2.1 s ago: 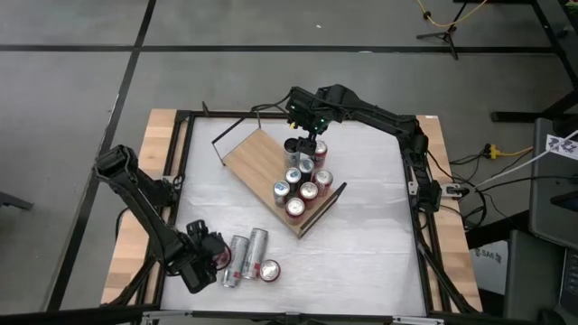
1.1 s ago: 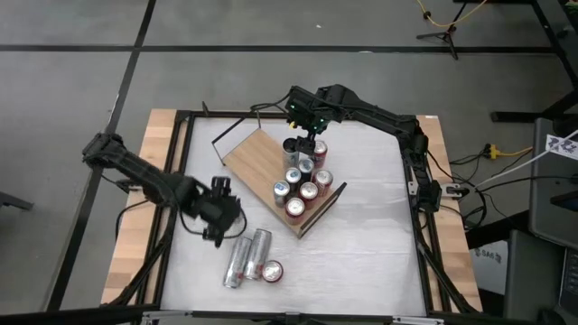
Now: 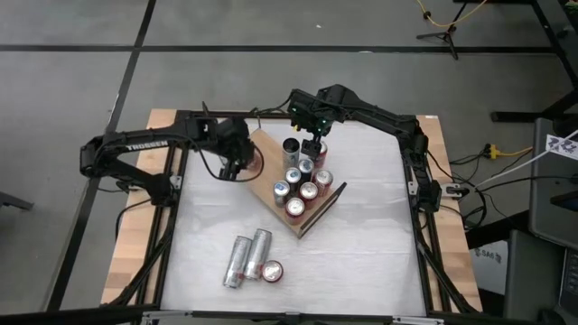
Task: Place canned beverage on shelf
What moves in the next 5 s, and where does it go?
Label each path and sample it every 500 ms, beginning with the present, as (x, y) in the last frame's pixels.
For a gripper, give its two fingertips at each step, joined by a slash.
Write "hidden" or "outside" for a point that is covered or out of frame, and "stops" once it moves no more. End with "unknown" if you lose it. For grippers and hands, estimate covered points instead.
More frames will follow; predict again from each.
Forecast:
red soda can: (251, 162) (253, 166) (253, 166) (252, 165) (253, 162) (253, 157) (254, 152) (255, 151) (257, 148) (260, 146) (261, 144)
robot's left gripper: (250, 149)/(247, 166) (251, 153)/(247, 169) (252, 153)/(248, 169) (253, 151)/(249, 170) (252, 146)/(248, 166) (259, 134)/(258, 154) (251, 133)/(253, 155) (236, 159)/(241, 178) (239, 152)/(246, 161) (243, 143)/(249, 148) (243, 136)/(249, 141)
robot's right gripper: (309, 147)/(315, 128) (309, 147)/(315, 128) (309, 147)/(315, 128) (309, 147)/(315, 128) (309, 147)/(315, 128) (309, 147)/(315, 128) (309, 147)/(315, 128) (315, 133)/(321, 113) stops

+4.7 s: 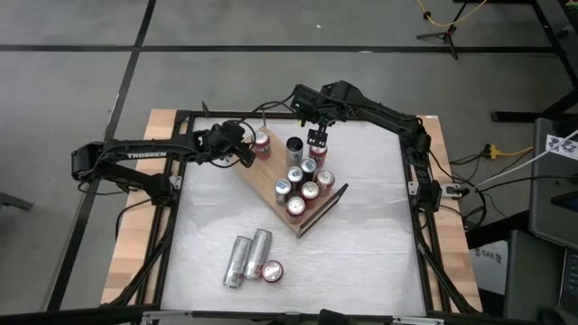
robot's left gripper: (244, 139)/(251, 144) (241, 135)/(247, 139) (246, 155)/(252, 159) (249, 152)/(256, 154) (248, 145)/(256, 147) (248, 141)/(255, 142) (249, 143)/(256, 144) (250, 138)/(257, 138) (252, 140)/(259, 140) (250, 146)/(257, 146) (257, 143)/(263, 141)

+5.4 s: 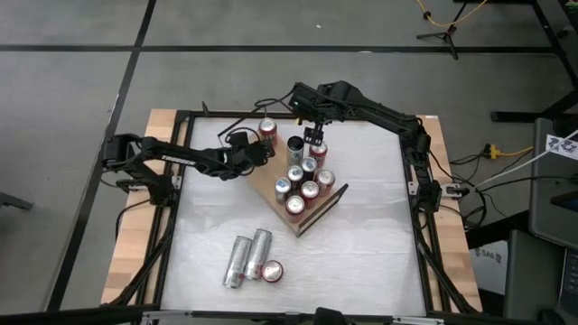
red soda can: (317, 154) (317, 154) (317, 154) (317, 154) (317, 154) (317, 154) (318, 149) (318, 132) (319, 116) (298, 125) (277, 135)
robot's left gripper: (258, 143)/(265, 142) (258, 150)/(265, 151) (246, 145)/(252, 149) (239, 146)/(245, 150) (238, 147)/(245, 151) (238, 147)/(245, 151) (238, 147)/(245, 151) (238, 146)/(244, 151) (238, 146)/(244, 151) (238, 147)/(245, 151) (241, 161)/(246, 166)
robot's right gripper: (311, 129)/(317, 109) (328, 127)/(333, 107) (328, 135)/(330, 116) (325, 146)/(327, 127) (322, 155)/(322, 138) (319, 159)/(319, 141) (316, 160)/(316, 143) (318, 149)/(318, 135) (316, 121)/(319, 103) (300, 107)/(301, 87) (280, 136)/(274, 115)

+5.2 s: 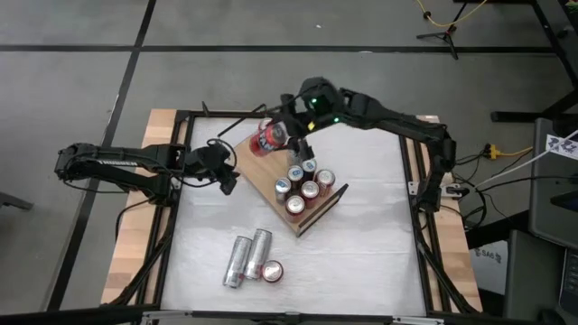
red soda can: (268, 139) (264, 152) (260, 162) (262, 164) (263, 164) stops
robot's left gripper: (235, 169)/(240, 175) (233, 168)/(238, 174) (233, 168)/(238, 173) (235, 166)/(240, 172) (242, 166)/(248, 171) (245, 167)/(251, 173) (245, 166)/(251, 172) (245, 167)/(251, 172) (246, 168)/(251, 173) (245, 169)/(250, 175) (253, 166)/(257, 173)
robot's right gripper: (274, 147)/(267, 127) (266, 161)/(259, 143) (264, 169)/(257, 153) (266, 171)/(259, 154) (268, 171)/(261, 155) (267, 171)/(261, 155) (267, 171)/(261, 155) (267, 171)/(260, 154) (267, 172)/(259, 153) (268, 168)/(261, 148) (265, 153)/(258, 130)

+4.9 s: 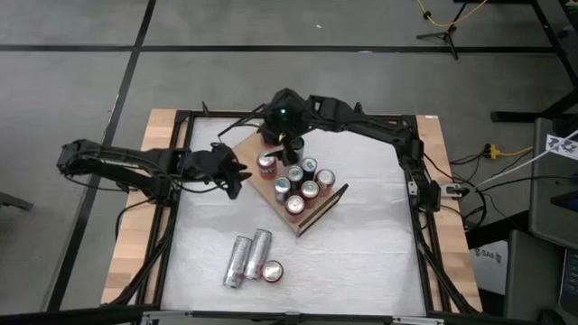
red soda can: (267, 166) (267, 166) (267, 165) (264, 157) (262, 152) stops
robot's left gripper: (248, 168)/(251, 174) (265, 164)/(268, 173) (268, 163)/(270, 171) (261, 153)/(265, 161) (259, 147)/(263, 155) (258, 145)/(262, 152) (246, 126)/(252, 132) (247, 126)/(253, 132) (247, 131)/(253, 138) (248, 134)/(253, 141) (247, 138)/(252, 145)

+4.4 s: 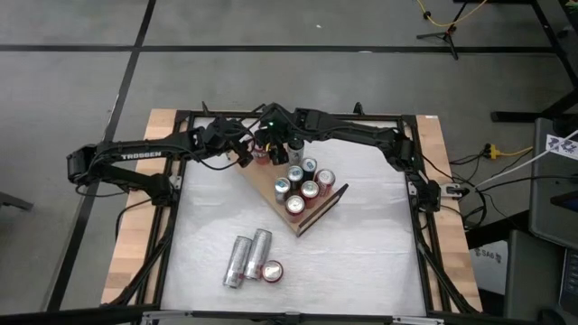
robot's left gripper: (248, 133)/(253, 140) (248, 137)/(253, 144) (248, 141)/(253, 149) (248, 141)/(253, 149) (252, 151)/(257, 158) (247, 142)/(253, 148) (247, 142)/(252, 149) (251, 171)/(253, 179) (250, 178)/(251, 190) (235, 201)/(237, 216) (226, 220)/(236, 228)
robot's right gripper: (264, 148)/(260, 128) (264, 148)/(261, 128) (265, 144)/(263, 123) (265, 144)/(262, 123) (265, 144)/(262, 123) (261, 142)/(259, 121) (262, 140)/(260, 119) (267, 145)/(264, 123) (270, 160)/(264, 138) (269, 166)/(263, 144) (269, 170)/(262, 147)

